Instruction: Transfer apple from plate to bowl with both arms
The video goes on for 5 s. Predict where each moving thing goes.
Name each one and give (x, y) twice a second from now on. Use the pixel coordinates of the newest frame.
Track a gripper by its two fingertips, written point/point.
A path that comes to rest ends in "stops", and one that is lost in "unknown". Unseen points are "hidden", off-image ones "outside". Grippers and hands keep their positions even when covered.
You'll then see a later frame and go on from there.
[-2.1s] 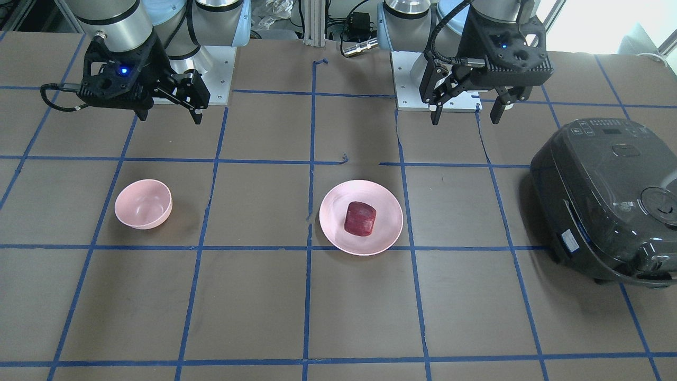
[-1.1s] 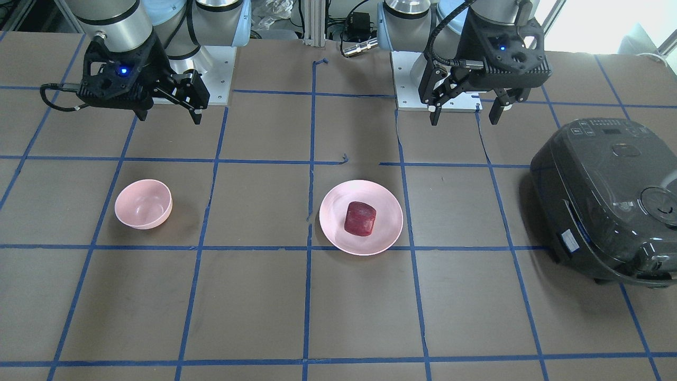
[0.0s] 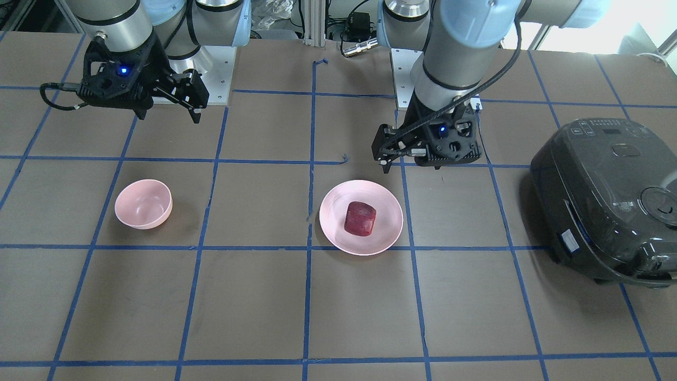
dark red apple: (360, 218) (360, 218) hidden hidden hidden (345, 225) (324, 219) (300, 211) stops
small pink bowl: (143, 204) (143, 204) (143, 204) (143, 204) (143, 204) (143, 204) (143, 204) (144, 204) (151, 203) (159, 202) (181, 203)
robot's left gripper: (434, 165)/(387, 169) (393, 192)/(353, 197) (376, 216)/(338, 212) (373, 223)/(340, 217) (370, 224)/(343, 219) (366, 227)/(336, 226) (341, 217)/(310, 223) (314, 204)/(284, 213) stops
robot's right gripper: (196, 120)/(147, 116) (196, 121)/(146, 117) (194, 122)/(145, 118) (193, 123)/(144, 119) (169, 132)/(120, 126) (122, 168)/(77, 164) (142, 195)/(102, 195) (150, 202)/(113, 203) (151, 205)/(119, 205) (144, 202)/(139, 202) (156, 205)/(154, 205)

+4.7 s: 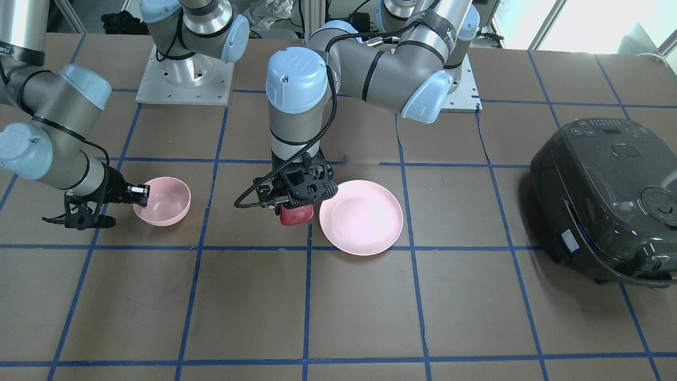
dark red apple: (295, 210) (295, 210) (295, 210) (295, 210) (295, 210) (284, 209) (271, 209) (259, 208) stops
small pink bowl: (162, 201) (193, 203) (217, 205) (235, 206) (253, 207) stops
robot's left gripper: (310, 204)/(279, 213) (310, 204)/(279, 213) (310, 204)/(279, 213) (310, 204)/(280, 213) (310, 204)/(280, 213) (291, 196)/(262, 206) (272, 197)/(245, 207) (273, 199)/(242, 209) (281, 201)/(240, 210) (309, 167)/(261, 170) (344, 104)/(292, 103)
robot's right gripper: (145, 203)/(143, 203) (170, 206)/(168, 206) (216, 201)/(215, 200) (240, 196)/(238, 196) (235, 207)/(207, 201) (165, 208)/(128, 198) (128, 175)/(85, 162) (125, 169)/(81, 156) (115, 163)/(69, 150) (135, 148)/(86, 138) (168, 139)/(117, 133)

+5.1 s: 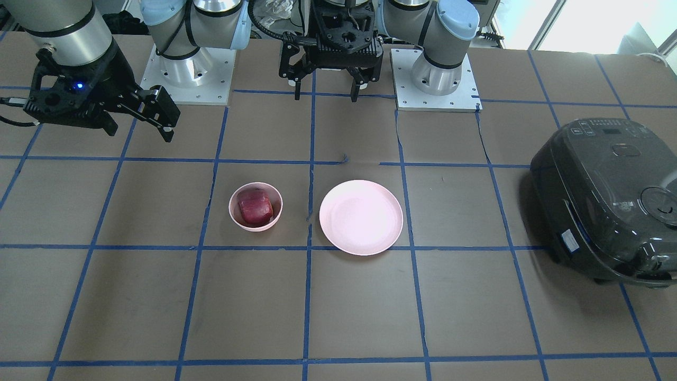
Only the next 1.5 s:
robot's left gripper: (352, 101)/(301, 100) (430, 113)/(377, 113) (475, 122)/(421, 120) (476, 122)/(422, 119)
robot's right gripper: (169, 138)/(117, 132) (168, 134)/(116, 128) (166, 122)/(114, 116) (167, 122)/(115, 116)

